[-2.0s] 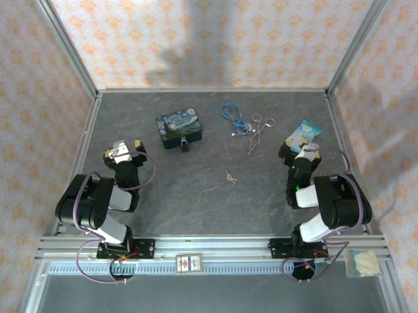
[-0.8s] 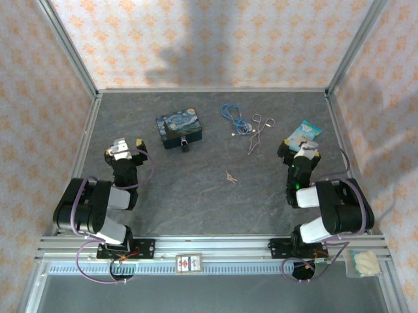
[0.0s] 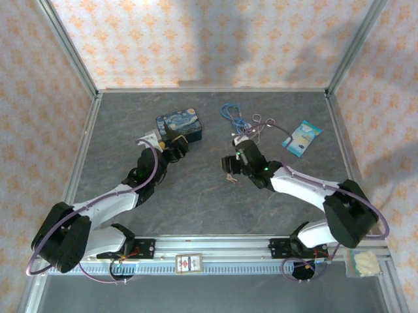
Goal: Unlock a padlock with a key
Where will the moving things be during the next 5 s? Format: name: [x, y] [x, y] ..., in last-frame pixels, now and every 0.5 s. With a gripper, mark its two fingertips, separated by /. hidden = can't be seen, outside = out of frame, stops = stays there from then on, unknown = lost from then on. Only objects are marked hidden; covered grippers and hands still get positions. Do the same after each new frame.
small metal keys on a ring: [231, 177] hidden hidden hidden hidden hidden hidden hidden hidden [206, 136] [209, 137]
robot's left gripper: [167, 140]/[185, 135] [165, 141]/[183, 135] [160, 142]/[179, 135] [167, 143]/[181, 137] [188, 142]/[199, 139] [205, 139]/[212, 135] [213, 136]/[218, 132] [216, 135]/[220, 132] [217, 134]/[217, 134] [206, 127]/[206, 127] [208, 128]/[208, 128]
robot's right gripper: [223, 163]/[236, 157] [221, 180]/[231, 175] [229, 176]/[229, 176] [230, 171]/[230, 171] [218, 156]/[218, 156] [215, 150]/[215, 150] [216, 145]/[216, 145] [215, 146]/[215, 146] [215, 146]/[215, 146] [221, 135]/[231, 130] [219, 138]/[223, 133]

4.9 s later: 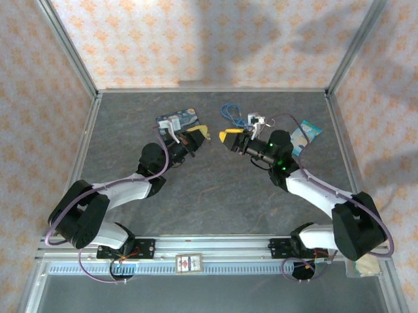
small metal keys on a ring: [208, 136] [210, 139] [211, 143] [210, 141] [208, 139] [207, 139] [206, 140] [211, 143] [214, 146] [215, 147] [211, 149]
robot's left gripper: [208, 127]/[208, 127] [210, 129]/[210, 129] [210, 130]/[210, 130] [208, 128]/[208, 128] [208, 128]/[208, 128] [206, 126]/[207, 128] [173, 122]/[182, 121] [177, 145]/[187, 140] [182, 144]/[192, 140] [188, 139]/[192, 138] [192, 139]/[193, 139]
robot's right gripper: [219, 137]/[224, 132] [213, 140]/[215, 135] [209, 139]/[210, 135] [208, 139]/[209, 136] [207, 138]/[207, 136] [206, 137]/[206, 137] [207, 140]/[207, 140] [213, 143]/[213, 143] [216, 149]/[216, 149] stops

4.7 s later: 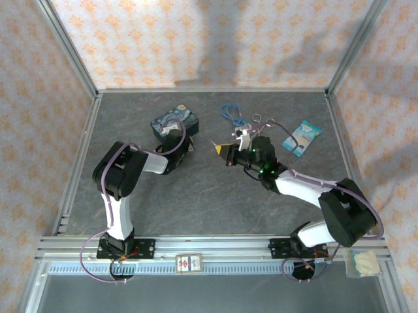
small metal keys on a ring: [215, 147] [209, 150] [204, 154] [198, 158] stops
blue Starry Night tin box: [175, 125] [176, 127] [177, 128] [178, 130] stops
robot's left gripper: [192, 137]/[192, 137] [193, 142]/[194, 142] [194, 144]/[195, 144] stops
robot's right gripper: [217, 148]/[217, 148] [216, 155]/[216, 155] [209, 163]/[209, 163] [199, 160]/[199, 160] [199, 161]/[199, 161] [198, 158]/[198, 158] [198, 158]/[198, 158] [201, 164]/[201, 164] [200, 161]/[200, 161] stops

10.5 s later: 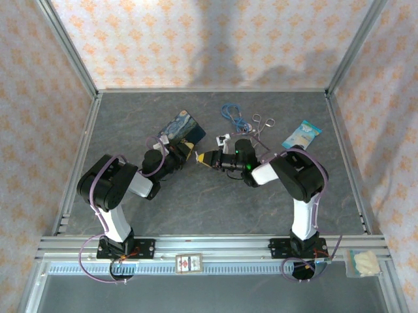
small metal keys on a ring: [197, 157] [197, 156] [199, 156] [209, 160] [212, 163] [209, 160] [207, 158] [206, 154] stops
robot's left gripper: [196, 146]/[196, 145] [194, 145]/[194, 144] [195, 147]/[195, 146] [192, 142]/[193, 142] [189, 150]/[196, 146] [201, 145]/[205, 143] [207, 146]/[207, 145] [210, 144]/[210, 144] [209, 140]/[209, 140] stops
robot's right gripper: [198, 160]/[198, 160] [198, 156]/[198, 156] [200, 154]/[200, 154] [209, 162]/[209, 162] [211, 163]/[211, 163] [205, 159]/[205, 159] [204, 157]/[204, 157] [208, 154]/[210, 151] [206, 152]/[208, 149] [204, 155]/[205, 152] [203, 156]/[204, 153]

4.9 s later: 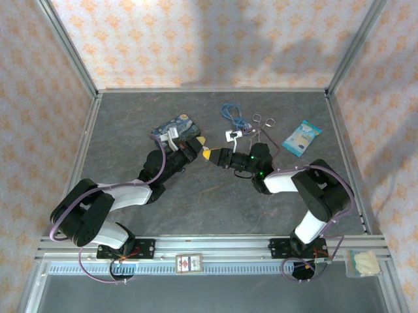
small metal keys on a ring: [206, 151] [205, 152] [205, 152] [206, 151] [213, 153] [215, 153] [215, 153] [212, 157] [209, 162] [202, 166] [199, 164]
robot's left gripper: [207, 138]/[207, 138] [206, 140]/[206, 140] [205, 140]/[205, 140] [193, 138]/[197, 134] [185, 160]/[194, 155] [187, 153]/[195, 148] [192, 144]/[195, 143] [191, 146]/[192, 146] [193, 150]/[193, 150] stops
robot's right gripper: [203, 156]/[204, 154] [202, 152]/[203, 150] [202, 151]/[202, 151] [206, 149]/[206, 149] [213, 152]/[213, 152] [213, 152]/[213, 152] [214, 152]/[214, 152] [215, 155]/[215, 155] [208, 164]/[208, 164] [200, 167]/[200, 167] [198, 163]/[198, 163]

